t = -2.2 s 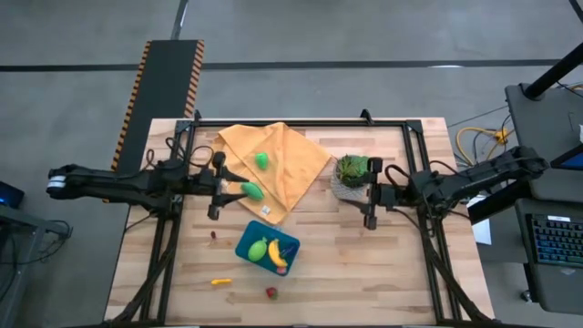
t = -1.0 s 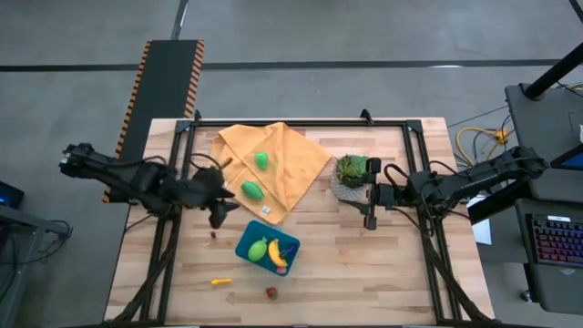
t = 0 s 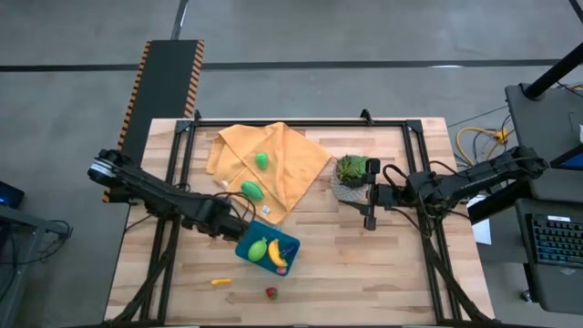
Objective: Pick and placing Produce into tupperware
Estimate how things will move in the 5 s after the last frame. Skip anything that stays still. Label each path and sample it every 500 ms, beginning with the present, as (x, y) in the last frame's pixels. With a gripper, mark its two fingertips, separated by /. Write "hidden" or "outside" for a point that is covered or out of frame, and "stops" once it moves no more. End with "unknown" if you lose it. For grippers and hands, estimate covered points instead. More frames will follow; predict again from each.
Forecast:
green lime: (258, 250) (257, 250) (257, 250) (254, 248) (249, 246) (245, 244) stops
yellow banana: (276, 253) (276, 253) (275, 253) (271, 249) (264, 243) (258, 239) stops
purple eggplant: (286, 251) (286, 251) (285, 251) (281, 247) (274, 241) (268, 236) stops
small pink fruit: (281, 270) (281, 269) (280, 269) (277, 265) (274, 258) (271, 253) stops

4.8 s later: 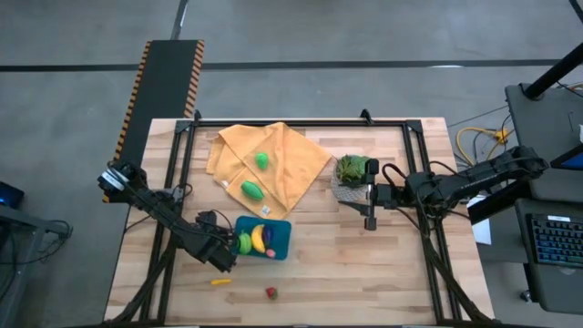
robot's left gripper: (209, 235)/(219, 235) (210, 235)/(219, 235) (214, 235)/(216, 236) (213, 235)/(214, 235) (216, 231)/(217, 231) (236, 220)/(236, 220) (248, 226)/(249, 227) (248, 230)/(249, 230) (247, 230)/(249, 232) (250, 230)/(256, 236) (262, 255)/(263, 266)

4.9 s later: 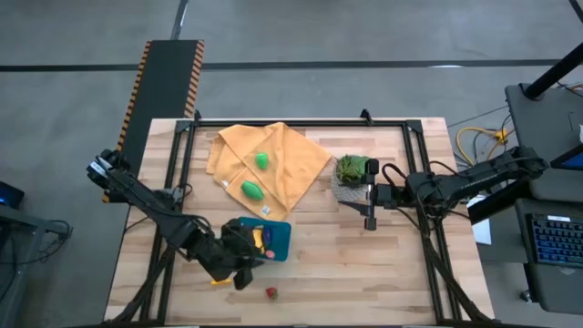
robot's left gripper: (261, 252)/(263, 261) (240, 264)/(242, 274) (226, 273)/(228, 280) (208, 281)/(210, 287) (204, 277)/(211, 289) (207, 279)/(214, 293) (211, 279)/(216, 292) (217, 274)/(221, 287) stops

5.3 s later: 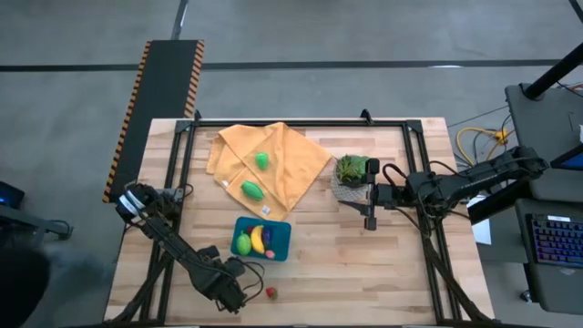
yellow baby corn: hidden hidden hidden hidden hidden hidden (250, 237) (248, 231) (246, 226) stops
robot's left gripper: (217, 273)/(220, 284) (220, 280)/(220, 282) (220, 282)/(220, 283) (220, 284)/(220, 284) (224, 283)/(225, 283) (248, 267)/(248, 267) (257, 232)/(257, 232) (252, 227)/(252, 228) (249, 225)/(249, 225) stops

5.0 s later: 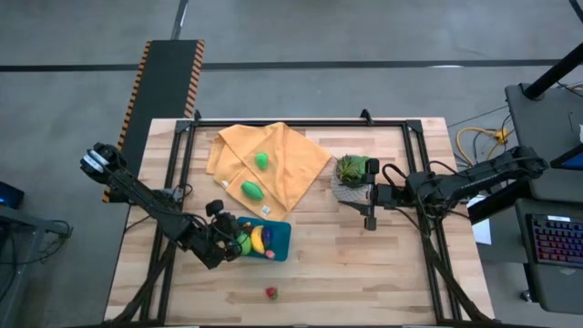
robot's left gripper: (246, 226)/(246, 226) (246, 225)/(246, 226) (245, 223)/(247, 228) (266, 236)/(266, 241) (278, 260)/(277, 266) (280, 271)/(274, 287) (281, 288)/(275, 303) (281, 291)/(275, 306) (281, 290)/(275, 305) (281, 292)/(276, 302) (280, 294)/(277, 300)

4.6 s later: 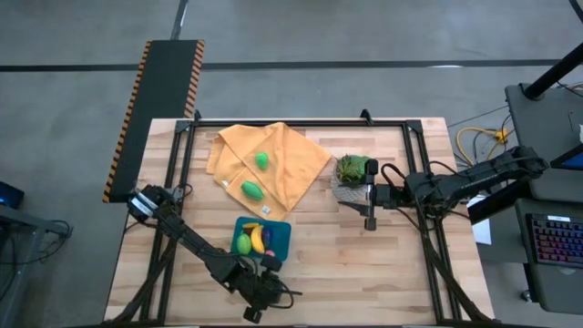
red strawberry: hidden hidden hidden hidden hidden (287, 247) (284, 240) (281, 232) stops
robot's left gripper: (280, 292)/(277, 301) (280, 294)/(278, 299) (279, 295)/(279, 296) (282, 297)/(282, 297) (290, 276)/(290, 276) (290, 243)/(290, 243) (287, 231)/(287, 231) stops

